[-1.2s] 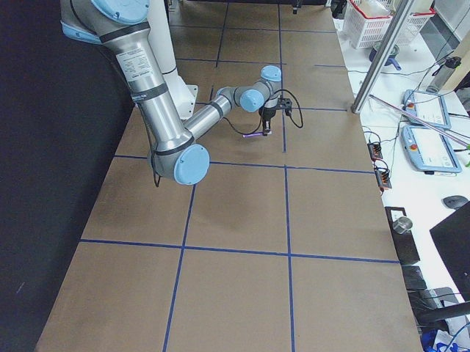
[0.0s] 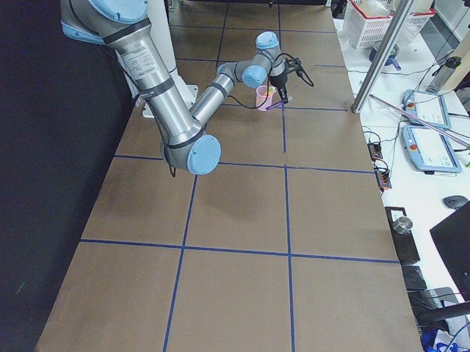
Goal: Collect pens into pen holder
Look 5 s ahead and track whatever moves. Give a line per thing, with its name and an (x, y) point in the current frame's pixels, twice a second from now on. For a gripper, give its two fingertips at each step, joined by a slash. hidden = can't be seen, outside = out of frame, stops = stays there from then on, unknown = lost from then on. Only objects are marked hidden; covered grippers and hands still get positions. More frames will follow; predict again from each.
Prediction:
purple pen: (279, 103) (279, 93) (278, 82) (278, 76) (277, 80) (275, 84) (269, 91) hidden hidden hidden hidden
robot's left gripper: (275, 4)/(269, 8) (270, 4)/(265, 9) (270, 4)/(265, 8) (270, 3)/(265, 8) (267, 3)/(262, 8) (264, 1)/(259, 6) (264, 1)/(259, 6) stops
robot's right gripper: (285, 101)/(286, 103) (288, 82)/(289, 84) (285, 70)/(286, 73) (284, 72)/(284, 74) (283, 75)/(284, 77) (280, 79)/(281, 81) (276, 83)/(277, 85) (275, 75)/(278, 86) (281, 72)/(283, 86) (288, 96)/(291, 111) (294, 149)/(301, 165)

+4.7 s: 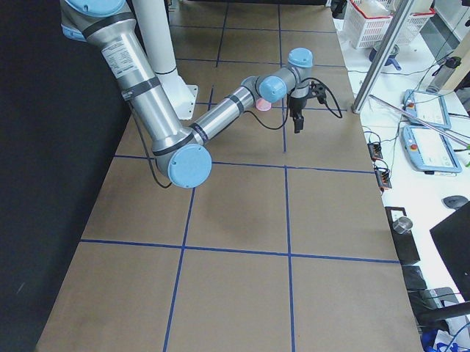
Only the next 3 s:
robot's right gripper: (292, 119)/(297, 134) (292, 175)/(301, 192) (276, 215)/(286, 237) (259, 235)/(266, 261) (257, 220)/(263, 247) (254, 223)/(259, 249) (252, 226)/(257, 252)

